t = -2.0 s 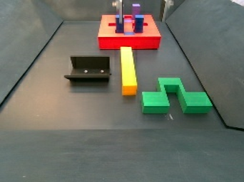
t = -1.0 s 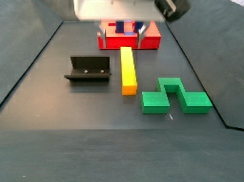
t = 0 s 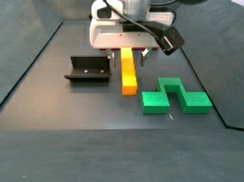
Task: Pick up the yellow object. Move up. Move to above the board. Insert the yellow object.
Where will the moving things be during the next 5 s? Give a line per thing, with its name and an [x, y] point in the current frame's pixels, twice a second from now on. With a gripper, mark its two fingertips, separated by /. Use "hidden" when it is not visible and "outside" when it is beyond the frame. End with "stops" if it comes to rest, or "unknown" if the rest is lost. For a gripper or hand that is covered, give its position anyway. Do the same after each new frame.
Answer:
yellow bar: [128, 70] [128, 70] [129, 70] [130, 69] [131, 62] [131, 55] [133, 43] [139, 1] hidden hidden hidden
gripper: [114, 66]/[140, 65] [114, 67]/[140, 67] [121, 67]/[132, 67] [123, 66]/[134, 66] [124, 67]/[136, 67] [123, 64]/[134, 63] [124, 38]/[137, 37] outside outside outside outside

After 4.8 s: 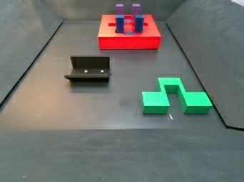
yellow bar: hidden hidden hidden hidden [122, 1] [126, 4] [128, 8] [132, 7] [131, 6] [127, 8] [128, 12]
gripper: outside outside outside outside outside [121, 1]/[130, 1] [121, 4]/[131, 4] [125, 5]/[135, 5] [125, 5]/[134, 5] [121, 6]/[130, 5] [122, 10]/[131, 10]

